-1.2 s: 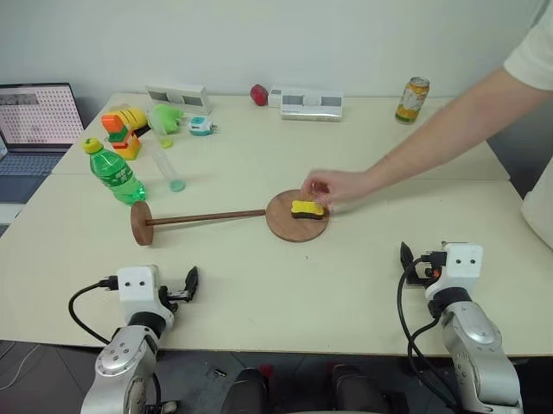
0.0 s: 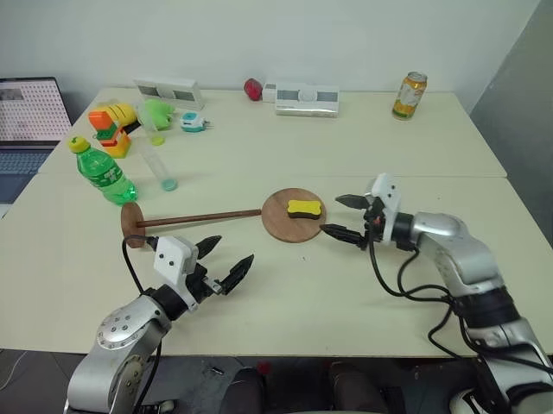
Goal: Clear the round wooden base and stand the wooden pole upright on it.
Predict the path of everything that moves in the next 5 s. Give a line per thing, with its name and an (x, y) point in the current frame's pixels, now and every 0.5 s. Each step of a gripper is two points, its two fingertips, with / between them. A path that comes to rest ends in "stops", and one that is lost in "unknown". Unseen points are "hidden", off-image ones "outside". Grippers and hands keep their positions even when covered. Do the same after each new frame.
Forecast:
yellow and black sponge: (304, 209) (304, 209) (302, 208) (350, 187) (434, 177) (444, 205) hidden hidden hidden hidden hidden
left gripper: (221, 236)/(253, 254) (231, 243)/(263, 265) (233, 244)/(265, 268) (247, 238)/(277, 267) (274, 226)/(298, 262) (264, 226)/(289, 246) (212, 221)/(227, 214) (177, 217)/(180, 200) (181, 214)/(183, 195) (180, 213)/(181, 199) (176, 212)/(175, 207)
right gripper: (320, 226)/(335, 198) (307, 221)/(319, 194) (295, 221)/(308, 201) (334, 188)/(352, 183) (421, 171)/(439, 172) (409, 171)/(438, 166) (342, 204)/(363, 172) (311, 244)/(319, 195) (307, 240)/(317, 192) (307, 235)/(317, 188) (308, 229)/(319, 184)

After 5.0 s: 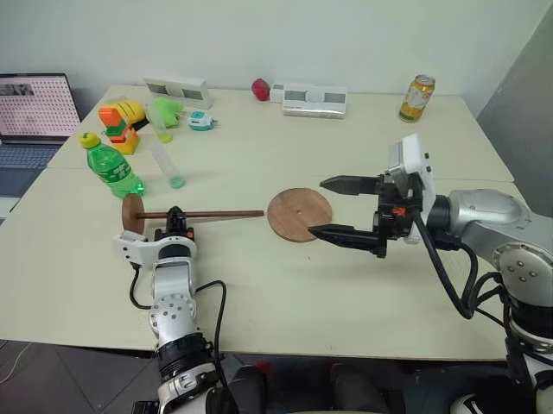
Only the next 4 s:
wooden pole with round top: (182, 215) (173, 144) (304, 121) (300, 123) (296, 129) (294, 133) (290, 137) (286, 141) (286, 141)
left gripper: (176, 212)/(175, 207) (175, 141)/(177, 137) (313, 124)/(317, 127) (307, 127)/(312, 130) (304, 132)/(309, 136) (302, 136)/(306, 141) (298, 141)/(303, 146) (294, 146)/(300, 152) (281, 166)/(292, 179)
right gripper: (308, 229)/(319, 184) (309, 205)/(329, 164) (317, 229)/(348, 198) (318, 226)/(353, 198) (326, 241)/(360, 215) (334, 252)/(365, 228) stops

